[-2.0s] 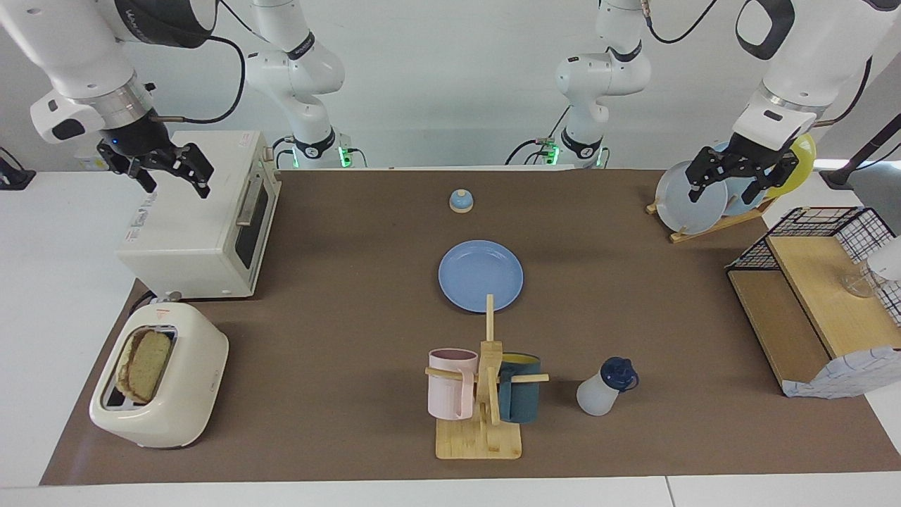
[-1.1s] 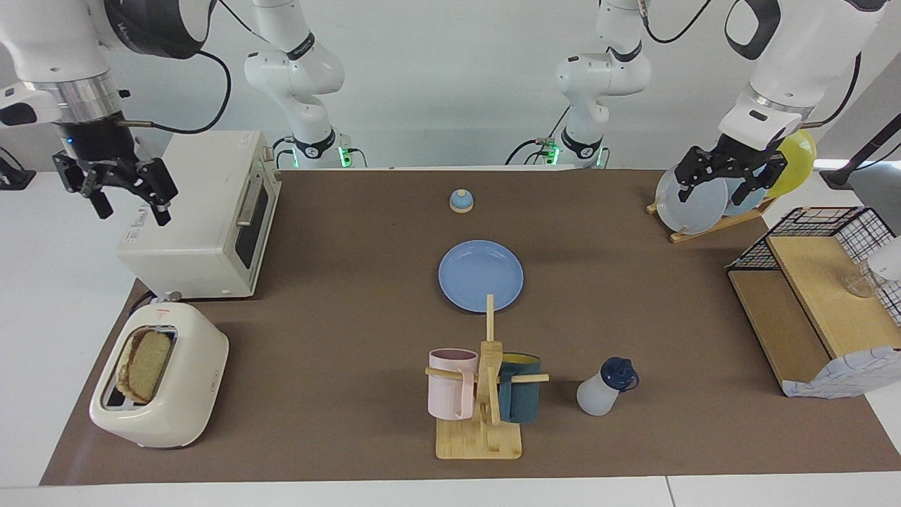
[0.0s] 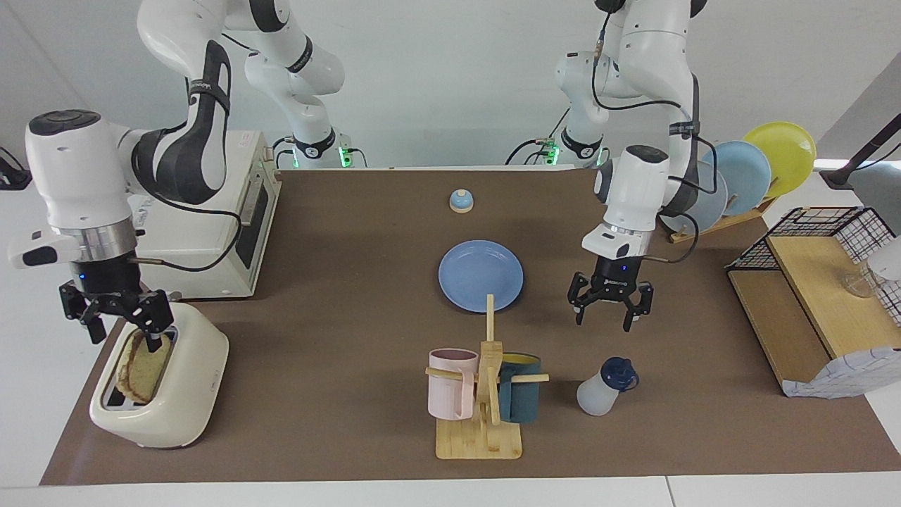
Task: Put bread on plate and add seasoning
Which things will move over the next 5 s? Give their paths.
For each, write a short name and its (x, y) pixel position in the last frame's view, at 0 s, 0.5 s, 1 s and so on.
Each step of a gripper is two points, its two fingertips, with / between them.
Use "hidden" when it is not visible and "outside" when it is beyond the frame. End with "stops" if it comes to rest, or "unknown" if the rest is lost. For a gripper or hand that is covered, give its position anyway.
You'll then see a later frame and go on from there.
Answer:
slice of bread: (144, 369) (144, 369) (194, 336) (292, 293) (412, 279) (480, 279) (492, 275) (490, 264) (491, 261) (485, 264) (472, 269)
seasoning bottle with blue cap: (605, 387) (605, 387) (605, 387) (605, 387) (605, 387) (613, 388) (632, 388) (651, 356) (655, 280) (644, 230) (622, 214)
robot's left gripper: (582, 324)/(626, 330) (575, 358)/(617, 362) (572, 375)/(616, 375) (576, 385)/(620, 384) (586, 393)/(630, 390) (590, 398)/(624, 395) (606, 402)/(632, 400) (647, 371)/(674, 376) (643, 277)/(666, 290) (635, 224)/(650, 242) (616, 211)/(625, 229)
robot's right gripper: (101, 342)/(153, 350) (125, 351)/(150, 352) (151, 335)/(157, 335) (285, 266)/(289, 266) (444, 258)/(447, 258) (499, 254)/(502, 253) (494, 260)/(497, 259) (484, 249)/(487, 249) (487, 242)/(490, 242) (477, 251)/(480, 251) (452, 253)/(471, 253)

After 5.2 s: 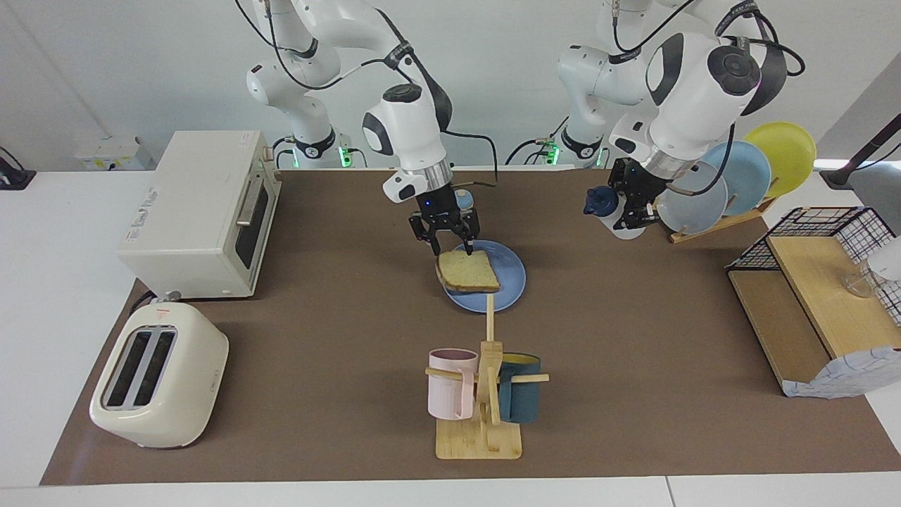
seasoning bottle with blue cap: (614, 211) (597, 210) (573, 207) (572, 206) (571, 206) (571, 206) (569, 205) (568, 204) (567, 204) (571, 206) (577, 208)
robot's left gripper: (611, 210)/(619, 229) (588, 209)/(595, 226) (568, 208)/(576, 224) (564, 207)/(573, 222) (564, 207)/(573, 222) (563, 207)/(573, 222) (562, 206)/(571, 221) (560, 206)/(570, 221) (559, 206)/(569, 221) (564, 208)/(575, 223) (568, 209)/(580, 224)
robot's right gripper: (441, 255)/(469, 255) (433, 216)/(475, 217) (488, 172)/(526, 164) (527, 182)/(556, 178) (536, 179)/(555, 176) (539, 181)/(555, 178) (541, 185)/(557, 183) (543, 185)/(557, 182) (547, 186)/(553, 185) (558, 188)/(563, 187) (563, 194)/(569, 194)

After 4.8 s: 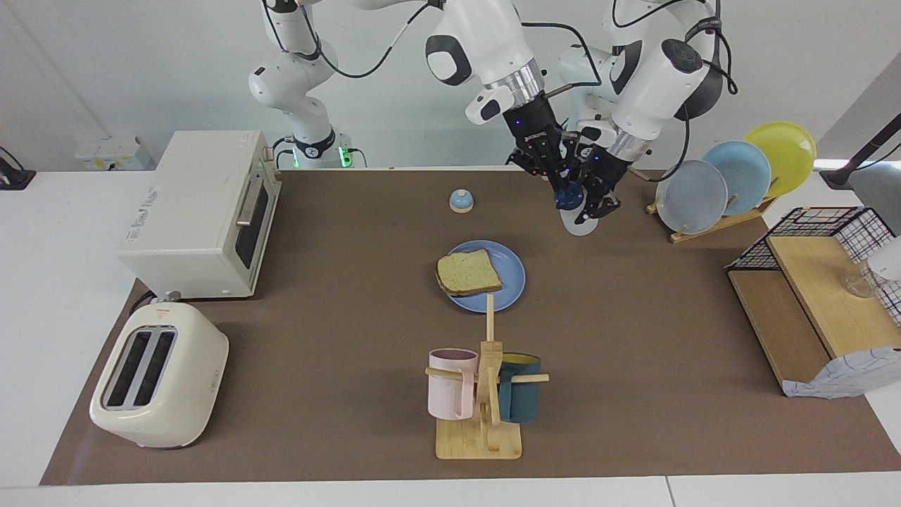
seasoning bottle with blue cap: (576, 208) (579, 208) (572, 206) (565, 203) (569, 205) (577, 210) (551, 217) (539, 227) (534, 244) (512, 239) (525, 248)
robot's left gripper: (567, 209)/(578, 224) (569, 209)/(581, 224) (566, 207)/(577, 222) (557, 203)/(567, 218) (569, 207)/(579, 222) (577, 209)/(585, 223) (553, 216)/(556, 228) (537, 235)/(537, 248) (539, 250)/(536, 263) (506, 235)/(499, 246) (550, 258)/(546, 272)
robot's right gripper: (561, 192)/(566, 191) (566, 197)/(571, 197) (572, 199)/(576, 198) (574, 203)/(582, 201) (535, 218)/(572, 210) (427, 252)/(471, 254) (251, 219)/(297, 226) (172, 179)/(221, 184) (175, 192)/(222, 199) stops

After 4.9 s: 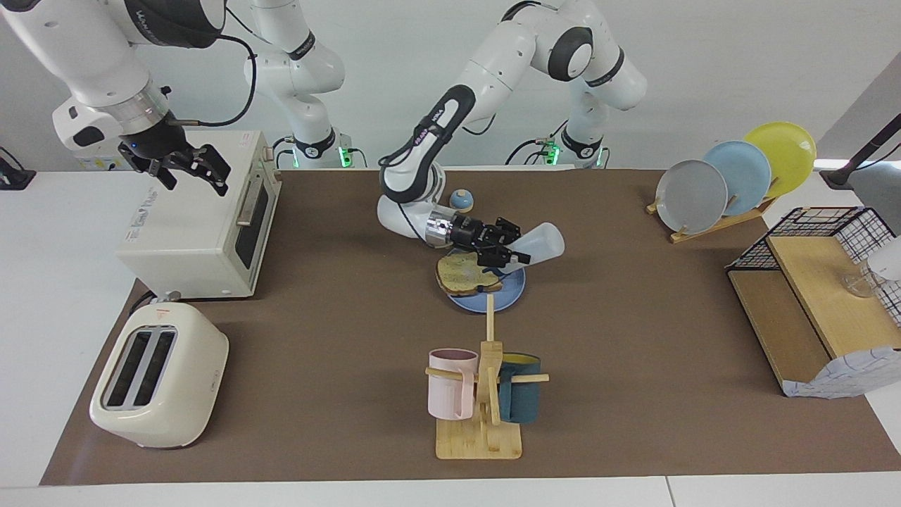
seasoning bottle with blue cap: (528, 249) (517, 244) (505, 238) (544, 247) (585, 287) (598, 334) (601, 387) (611, 403) stops
robot's left gripper: (536, 249)/(531, 262) (528, 249)/(521, 262) (528, 246)/(523, 259) (561, 250)/(564, 262) (589, 283)/(610, 292) (586, 350)/(610, 356) (586, 398)/(609, 402) (600, 409)/(623, 413) (597, 410)/(621, 414) (593, 405)/(616, 410) (584, 396)/(630, 405)

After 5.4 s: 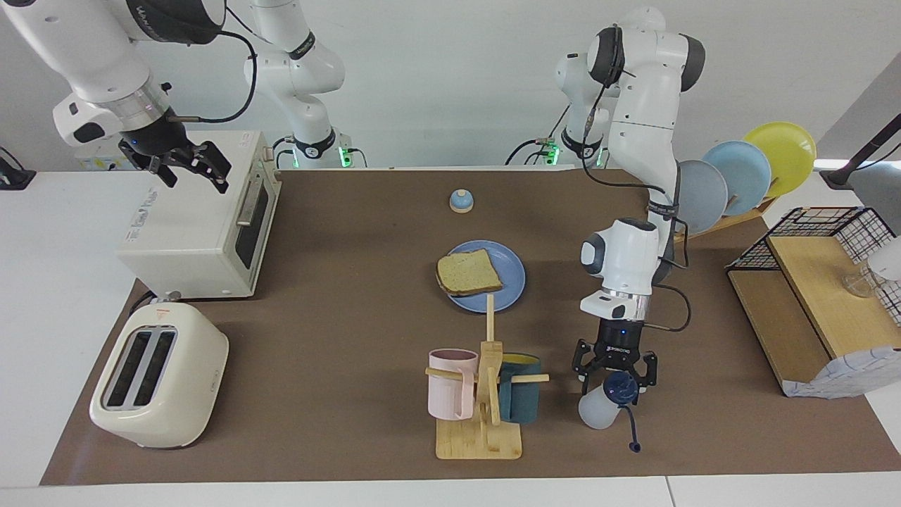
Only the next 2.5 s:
robot's left gripper: (587, 396)/(633, 405) (592, 363)/(636, 373) (620, 294)/(667, 308) (656, 220)/(708, 234) (679, 171)/(730, 182) (679, 168)/(731, 175)

